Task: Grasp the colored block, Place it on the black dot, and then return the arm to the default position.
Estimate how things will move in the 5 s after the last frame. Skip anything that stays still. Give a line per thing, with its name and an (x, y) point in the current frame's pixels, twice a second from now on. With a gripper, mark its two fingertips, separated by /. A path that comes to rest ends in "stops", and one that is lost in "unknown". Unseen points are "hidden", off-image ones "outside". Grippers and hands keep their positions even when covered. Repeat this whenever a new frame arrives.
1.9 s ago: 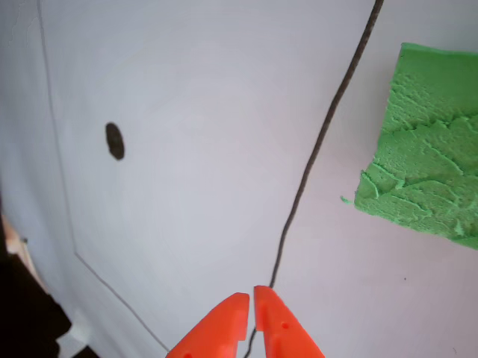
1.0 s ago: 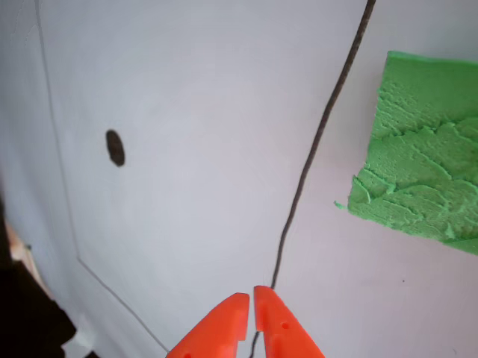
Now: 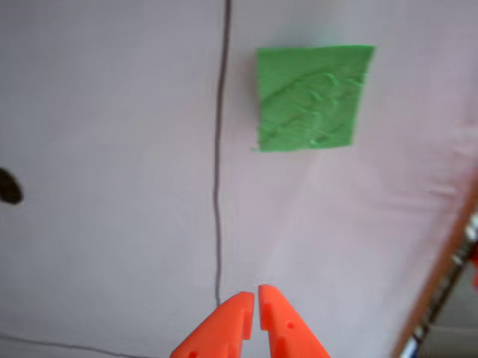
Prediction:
green block: (311, 97) (342, 155) (347, 205) (305, 237) (251, 244) (240, 239) (220, 239) (201, 250) (186, 272) (181, 289) (199, 292)
orange gripper: (249, 292)/(265, 285) (249, 293)/(265, 286) (249, 293)/(265, 286) (249, 293)/(265, 286) (249, 293)/(265, 286) (152, 287)/(265, 285) (68, 296)/(266, 286) (47, 300)/(265, 286) (39, 302)/(265, 286) (75, 295)/(265, 286) (128, 287)/(266, 286)

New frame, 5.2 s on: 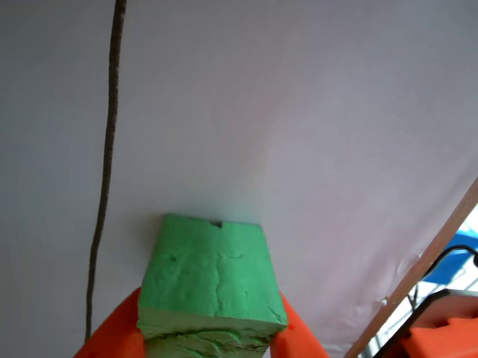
green block: (211, 293) (224, 293) (224, 293) (224, 293) (224, 293) (224, 293) (224, 294) (224, 294) (224, 294) (217, 277) (211, 261)
orange gripper: (146, 286)/(267, 286) (169, 288)/(269, 286) (169, 288)/(269, 286) (169, 288)/(269, 286) (169, 288)/(269, 286) (169, 288)/(268, 286) (169, 289)/(267, 286) (170, 289)/(266, 286) (170, 289)/(266, 286) (148, 288)/(265, 286) (126, 287)/(264, 285)

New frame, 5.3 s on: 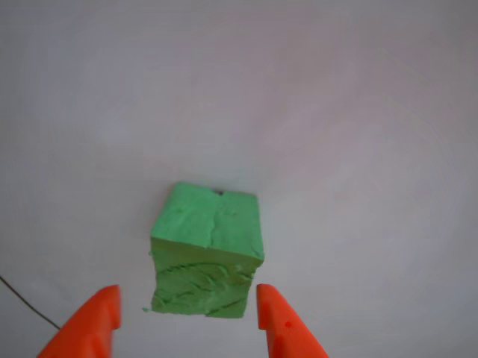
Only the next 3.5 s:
green block: (207, 251) (212, 204) (148, 180) (139, 147) (110, 99) (175, 118) (141, 111) (64, 97)
orange gripper: (114, 286)/(263, 285) (61, 296)/(263, 285) (246, 293)/(264, 286) stops

